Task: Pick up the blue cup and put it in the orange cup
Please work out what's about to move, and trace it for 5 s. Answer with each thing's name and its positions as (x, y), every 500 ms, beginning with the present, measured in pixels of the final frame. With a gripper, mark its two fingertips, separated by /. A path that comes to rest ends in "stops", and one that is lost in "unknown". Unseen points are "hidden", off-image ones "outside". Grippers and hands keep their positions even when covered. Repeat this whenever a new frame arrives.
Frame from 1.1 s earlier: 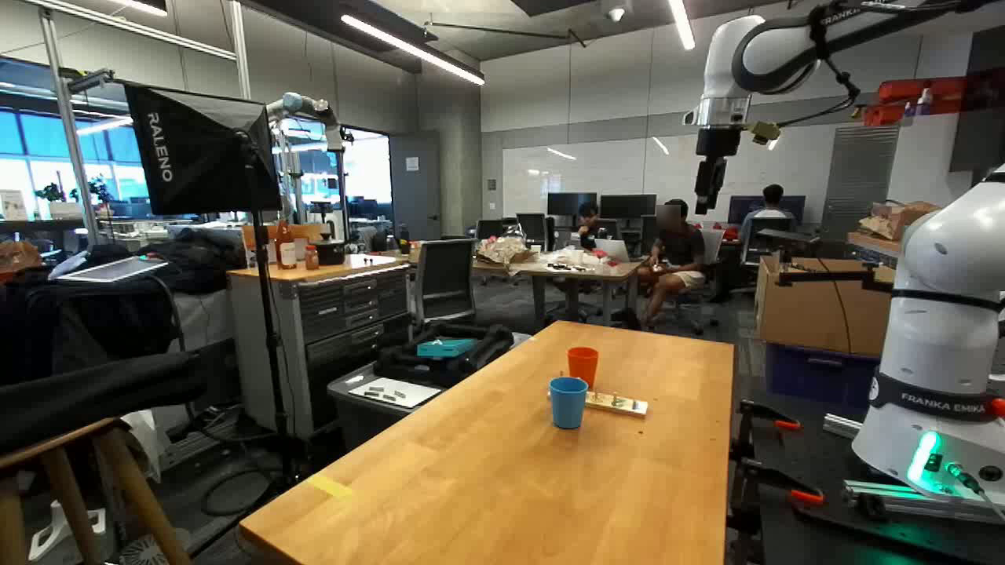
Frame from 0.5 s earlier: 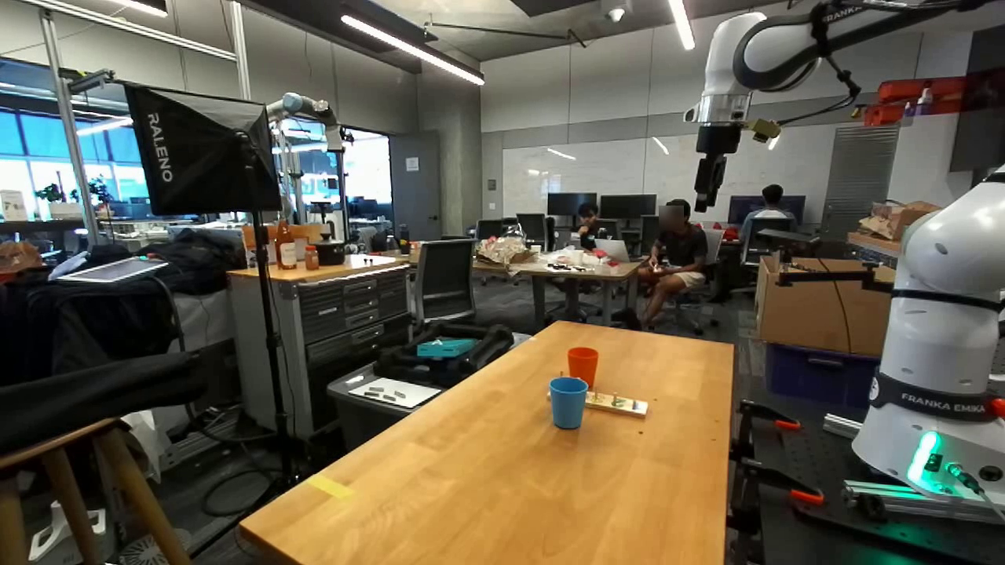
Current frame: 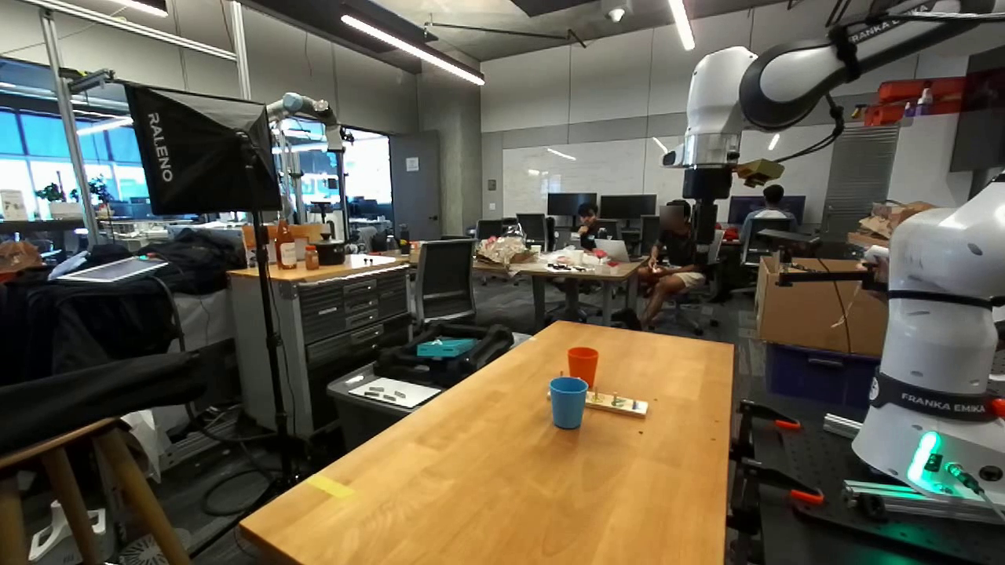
blue cup: (567, 402) (567, 402) (567, 402) (567, 402) (567, 402) (567, 402) (565, 405) (573, 376) (582, 346) (591, 328) (592, 336)
gripper: (695, 258)/(700, 265) (659, 309)/(668, 326) (634, 358)/(639, 383) (605, 357)/(601, 384) (581, 370)/(570, 398) (566, 404)/(554, 432) (557, 426)/(552, 436) (553, 409)/(552, 411) (575, 357)/(574, 358) (584, 341)/(583, 342) (584, 351)/(584, 352)

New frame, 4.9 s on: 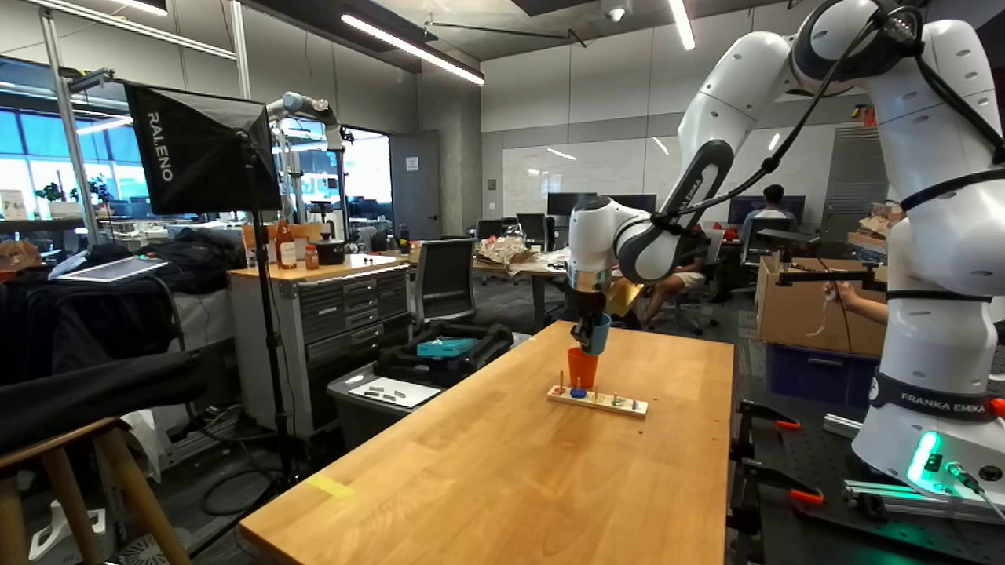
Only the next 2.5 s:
blue cup: (595, 334) (583, 341) (581, 360) stops
gripper: (587, 349)/(586, 350) (574, 354)/(573, 355) (578, 355)/(570, 364) (586, 342)/(569, 358) (585, 307)/(572, 318) (587, 284)/(582, 291)

